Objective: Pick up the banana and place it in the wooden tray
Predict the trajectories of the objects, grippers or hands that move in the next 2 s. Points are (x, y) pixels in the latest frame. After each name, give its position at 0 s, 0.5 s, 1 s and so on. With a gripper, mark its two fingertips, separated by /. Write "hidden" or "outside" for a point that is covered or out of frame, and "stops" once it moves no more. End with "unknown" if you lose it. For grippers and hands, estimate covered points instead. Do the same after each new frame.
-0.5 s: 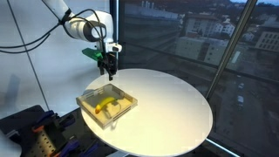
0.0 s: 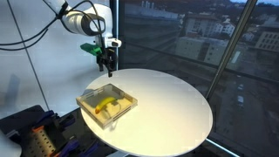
gripper: (110, 77)/(102, 72) (109, 73)/(101, 68) (108, 69)/(99, 64) (106, 68)/(97, 63) (105, 67)/(95, 62)

